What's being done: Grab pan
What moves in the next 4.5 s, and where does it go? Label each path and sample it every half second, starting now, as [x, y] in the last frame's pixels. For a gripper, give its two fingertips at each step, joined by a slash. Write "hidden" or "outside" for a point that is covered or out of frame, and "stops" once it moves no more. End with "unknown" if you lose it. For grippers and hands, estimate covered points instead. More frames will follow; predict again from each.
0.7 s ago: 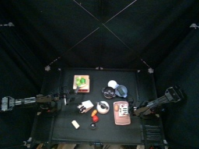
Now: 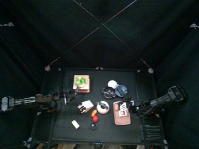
pan with green vegetables: [80, 83] [80, 83] [80, 83] [80, 83] [80, 83] [80, 83] [82, 82] [85, 82] [86, 82] [87, 82]
robot's left gripper: [77, 92]/[78, 99] [76, 83]/[79, 89] [74, 71]/[80, 75] [79, 71]/[84, 76] [79, 72]/[84, 77] [80, 74]/[84, 78] [81, 75]/[84, 78] [82, 76]/[83, 77] [84, 76]/[85, 77] [84, 76]/[85, 77]
robot's right gripper: [117, 104]/[120, 103] [114, 92]/[117, 89] [110, 90]/[113, 87] stops

